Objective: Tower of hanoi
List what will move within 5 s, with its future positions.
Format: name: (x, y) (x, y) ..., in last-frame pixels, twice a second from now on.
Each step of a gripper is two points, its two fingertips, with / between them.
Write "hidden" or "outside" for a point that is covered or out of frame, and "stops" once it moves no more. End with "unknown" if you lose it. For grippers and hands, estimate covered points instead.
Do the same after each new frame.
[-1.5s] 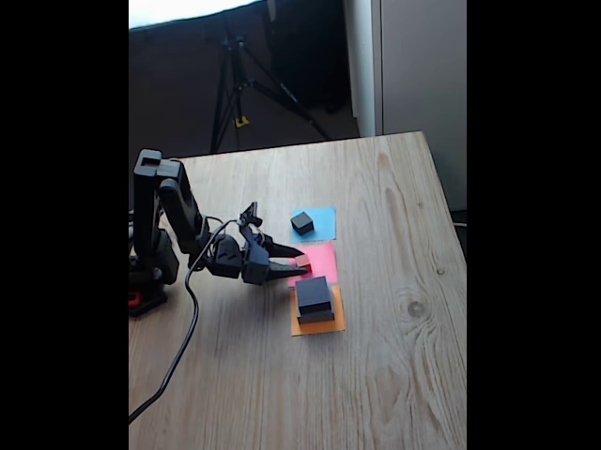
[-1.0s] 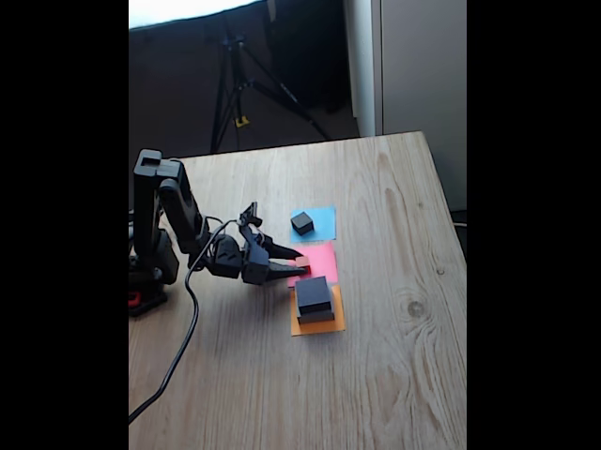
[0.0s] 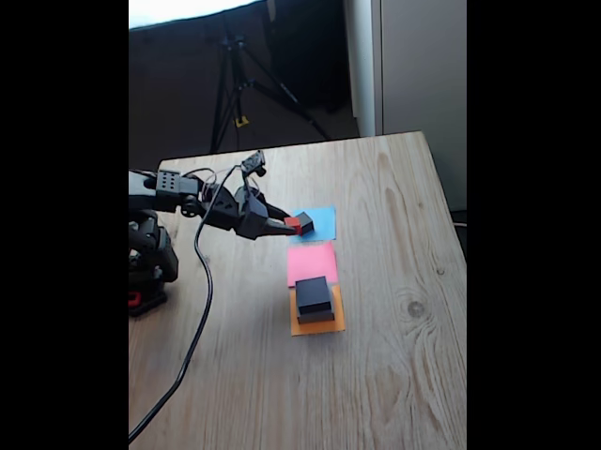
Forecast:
small red cube: (293, 226) (285, 210) (277, 194) (269, 178) (281, 189) (292, 200) (299, 208) (300, 211) stops
black robot gripper: (297, 232)/(292, 219) (289, 215)/(284, 204) (282, 199)/(276, 188) (274, 183)/(268, 172) (286, 194)/(279, 184) (297, 205)/(291, 195) (305, 213)/(298, 203) (306, 216)/(300, 205) (306, 218)/(299, 207) (306, 218)/(298, 206) (301, 210)/(295, 198)

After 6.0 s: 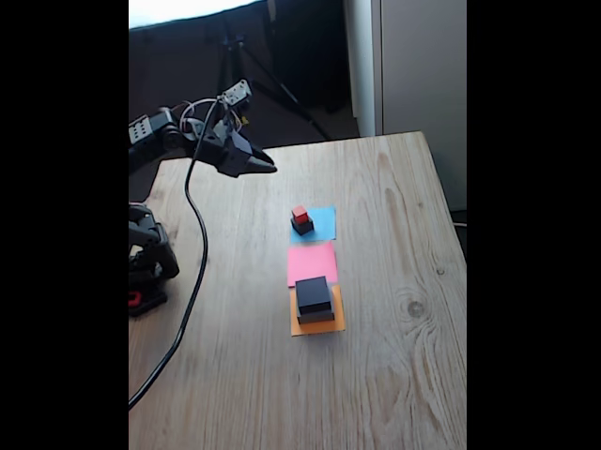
black robot gripper: (277, 171)/(274, 164) (226, 173)/(226, 166) (229, 233)/(232, 225) (263, 267)/(270, 235) (289, 294)/(297, 247) (300, 308)/(308, 260) (301, 316)/(310, 269) (305, 318)/(313, 271) (310, 317)/(317, 271) (311, 313)/(319, 270) (312, 312)/(319, 273)

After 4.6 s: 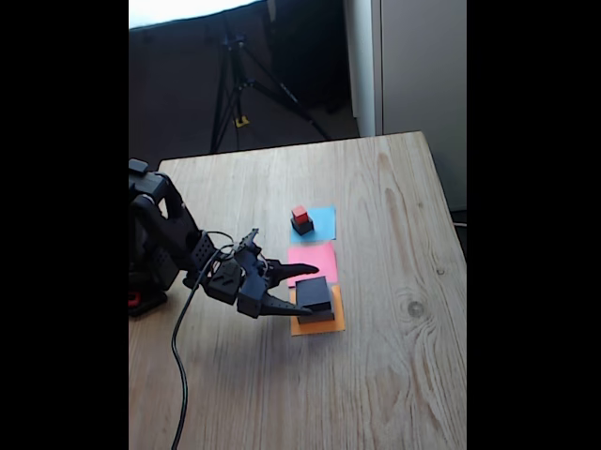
large black block: (314, 295) (314, 295) (314, 295) (313, 295) (313, 295) (312, 296) (312, 296) (312, 284) (312, 265) (303, 236) (262, 188)
black robot gripper: (312, 312)/(319, 270) (312, 312)/(319, 273) (313, 310)/(320, 275) (313, 310)/(320, 277) (313, 309)/(321, 278) (314, 308)/(321, 278) (313, 307)/(321, 278) (315, 297)/(321, 267) (319, 279)/(322, 249) (313, 252)/(314, 222) (272, 204)/(271, 175)

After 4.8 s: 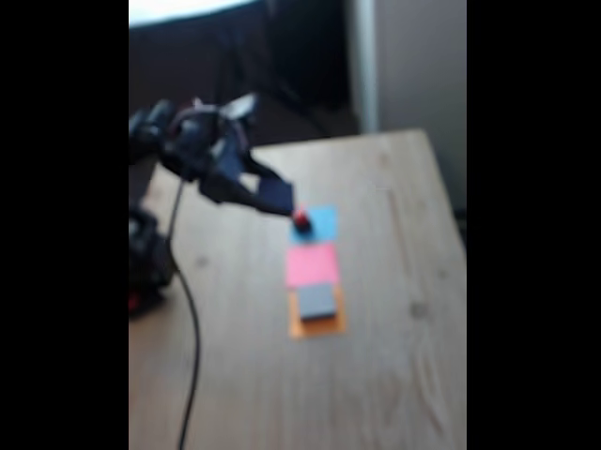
large black block: (275, 197) (241, 175) (274, 227) (288, 247) (298, 257) (303, 261) (309, 261) (307, 262) (304, 264) stops
black robot gripper: (285, 213)/(286, 185) (254, 191)/(248, 160) (284, 240)/(281, 214) (296, 259)/(293, 233) (305, 269)/(302, 242) (310, 272)/(307, 245) (315, 273)/(312, 245) (313, 273)/(311, 245) (312, 271)/(309, 243) (313, 264)/(310, 236) (303, 251)/(301, 236)

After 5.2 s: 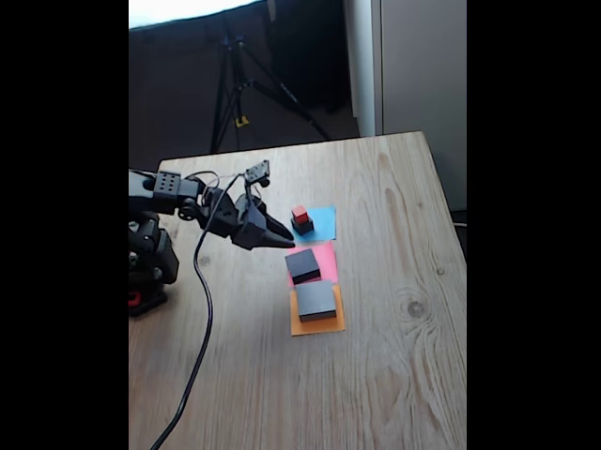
black robot gripper: (296, 246)/(294, 239) (237, 199)/(236, 192) (248, 203)/(240, 189) (263, 209)/(249, 188) (288, 215)/(271, 191) (289, 214)/(273, 191) (294, 222)/(277, 199) (304, 220)/(285, 198) (310, 218)/(290, 197) (309, 217)/(289, 196) (309, 216)/(294, 198)

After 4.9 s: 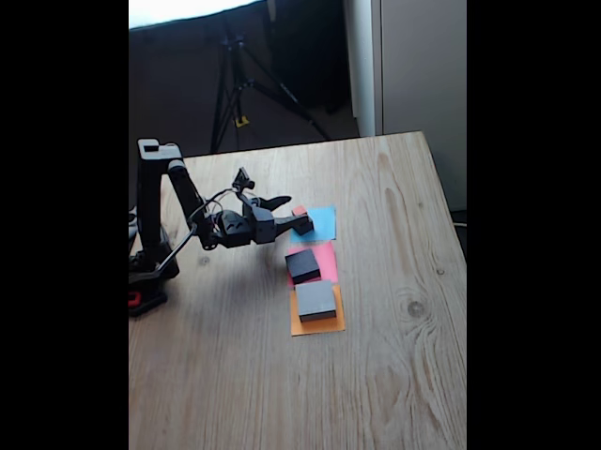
small red cube: (300, 215) (300, 215) (300, 215) (300, 215) (300, 215) (300, 211) (301, 195) (268, 182) (235, 170) (265, 211) (296, 252)
black robot gripper: (309, 217)/(292, 198) (311, 216)/(300, 201) (312, 215)/(304, 203) (314, 214)/(307, 205) (314, 214)/(309, 207) (314, 211)/(309, 205) (316, 197)/(311, 191) (282, 191)/(279, 183) (248, 185)/(248, 174) (280, 225)/(279, 214) (313, 266)/(309, 254)

